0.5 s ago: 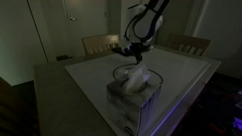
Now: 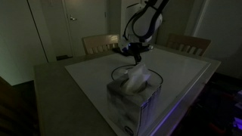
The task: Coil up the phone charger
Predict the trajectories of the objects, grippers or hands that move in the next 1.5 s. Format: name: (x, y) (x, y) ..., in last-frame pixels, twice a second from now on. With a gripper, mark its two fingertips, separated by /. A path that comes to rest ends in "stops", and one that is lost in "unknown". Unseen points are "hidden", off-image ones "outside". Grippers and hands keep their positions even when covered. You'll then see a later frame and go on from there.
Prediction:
gripper: (138, 66)/(137, 65) (142, 66)/(141, 66) (150, 69)/(150, 68) (158, 68)/(158, 67)

